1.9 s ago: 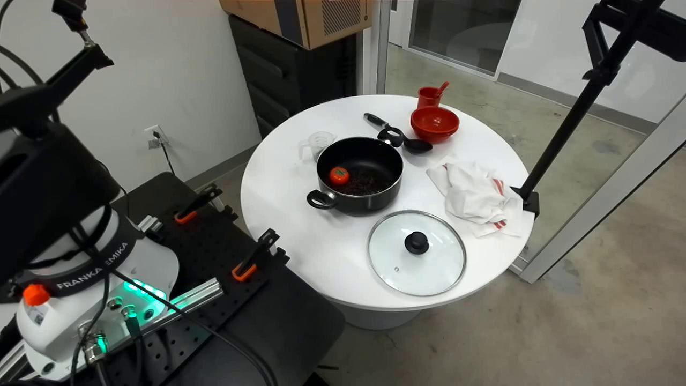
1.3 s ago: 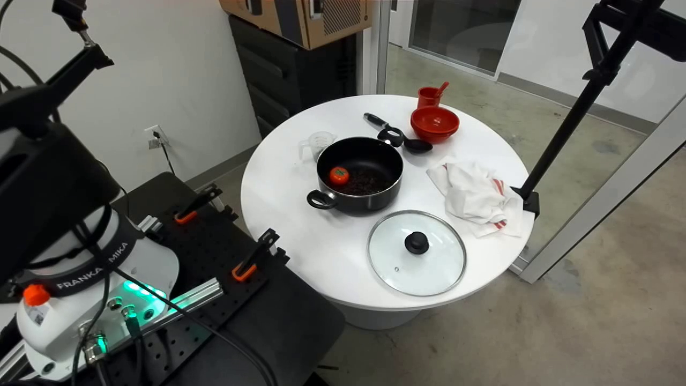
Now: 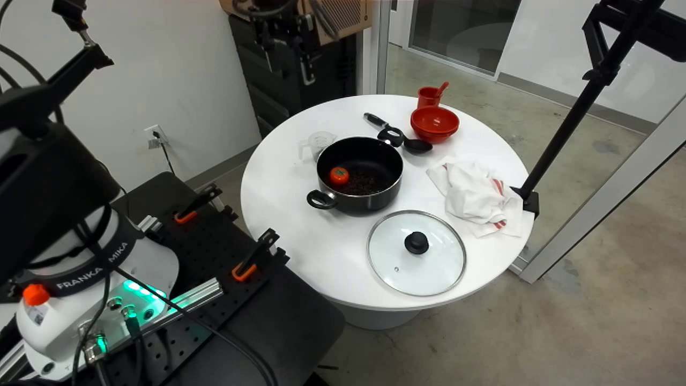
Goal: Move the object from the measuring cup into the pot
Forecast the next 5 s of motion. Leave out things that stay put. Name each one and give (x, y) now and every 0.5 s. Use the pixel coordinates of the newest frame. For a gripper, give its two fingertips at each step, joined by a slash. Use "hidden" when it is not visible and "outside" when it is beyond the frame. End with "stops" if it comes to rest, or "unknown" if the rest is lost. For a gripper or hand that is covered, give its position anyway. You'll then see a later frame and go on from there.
gripper: (311, 81)/(281, 71) (292, 121)/(278, 109) (272, 121)/(261, 111) (280, 118)/(269, 105) (291, 122)/(281, 106) (321, 116)/(315, 97) (317, 134)/(314, 117) (299, 156)/(295, 139) (305, 153)/(302, 137) (304, 151)/(300, 136) (302, 146)/(300, 139)

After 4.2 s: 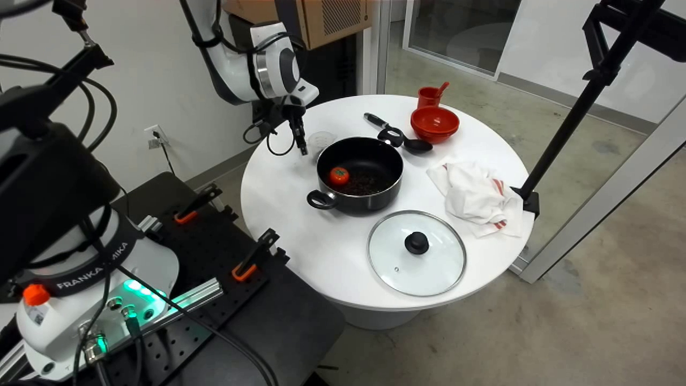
clear plastic measuring cup: (320, 148) (320, 148) (322, 147) (323, 147) (321, 139) (319, 123) (335, 107) (347, 106) (338, 129) (319, 127) (318, 118)
small dark beans: (323, 158) (323, 158) (324, 157) (325, 157) (323, 148) (321, 133) (337, 118) (348, 118) (335, 141) (311, 137) (309, 125)
gripper: (306, 152)/(303, 137) (302, 149)/(299, 137) (303, 144)/(302, 140) (308, 144)/(305, 137) (308, 142)/(307, 138) (303, 122)/(302, 117) (307, 92)/(306, 88) (338, 94)/(338, 90) (323, 116)/(326, 112) (306, 110)/(309, 106) (316, 96)/(320, 93)

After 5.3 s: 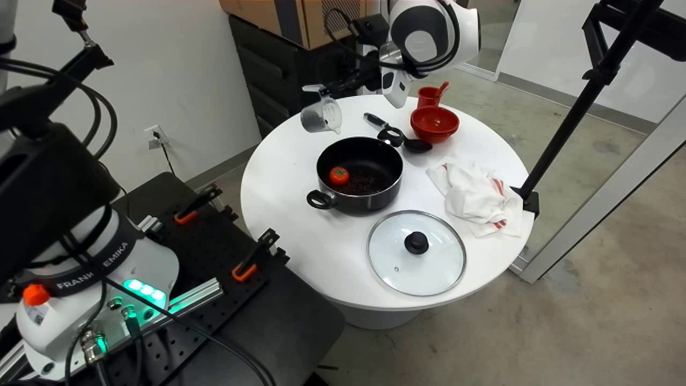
clear plastic measuring cup: (320, 115) (313, 115) (326, 104) (342, 99) (335, 104) (329, 106) (321, 86) (323, 48) (331, 33) (336, 36) (349, 51)
small dark beans: (312, 121) (305, 121) (318, 109) (334, 104) (328, 107) (322, 110) (315, 91) (330, 90) (354, 129) (364, 176) (364, 178)
gripper: (321, 96)/(325, 93) (316, 96)/(321, 94) (333, 84)/(338, 84) (351, 80)/(357, 81) (345, 86)/(350, 88) (340, 91)/(345, 94) (334, 73)/(338, 74) (338, 26)/(342, 29) (354, 17)/(357, 21) (357, 21)/(360, 27) (373, 42)/(374, 49)

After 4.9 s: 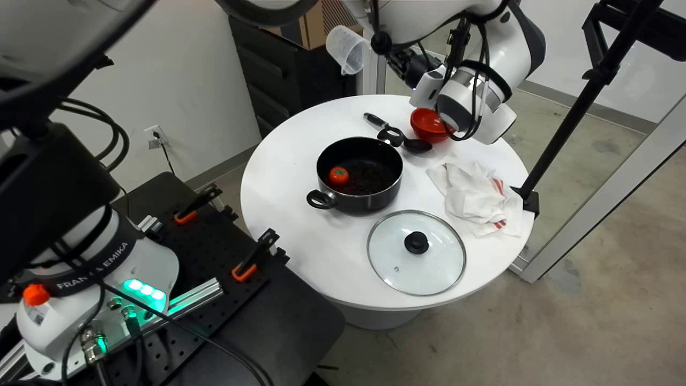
clear plastic measuring cup: (348, 49) (353, 60) (322, 81) (291, 88) (269, 92) (261, 95) (268, 94) (276, 98) (285, 105) (295, 112) (308, 121)
gripper: (371, 38)/(373, 46) (376, 53)/(377, 61) (342, 69)/(345, 75) (303, 73)/(307, 78) (273, 69)/(277, 71) (258, 79)/(261, 78) (264, 82)/(265, 78) (274, 86)/(274, 80) (285, 103)/(282, 96) (293, 114)/(288, 108) (308, 120)/(302, 115)

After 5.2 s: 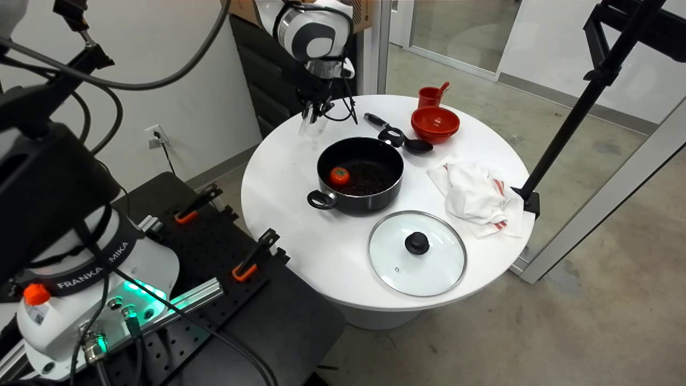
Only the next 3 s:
clear plastic measuring cup: (313, 124) (329, 135) stops
gripper: (313, 122)/(306, 118) (330, 133)/(324, 131) (338, 141)/(324, 134) (322, 142)/(304, 127) (289, 118)/(278, 101) (284, 83)/(279, 65) (295, 55)/(283, 34)

